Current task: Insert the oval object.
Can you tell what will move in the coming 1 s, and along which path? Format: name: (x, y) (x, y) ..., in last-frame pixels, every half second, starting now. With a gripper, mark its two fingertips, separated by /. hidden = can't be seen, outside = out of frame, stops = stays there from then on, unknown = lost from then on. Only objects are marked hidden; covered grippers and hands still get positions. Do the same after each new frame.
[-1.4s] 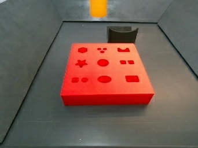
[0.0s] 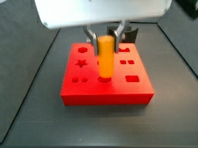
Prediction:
orange oval peg: (106, 57) (107, 64) (103, 65)
robot gripper: (97, 55)/(116, 53) (98, 63)/(117, 60) (94, 64)/(113, 62)

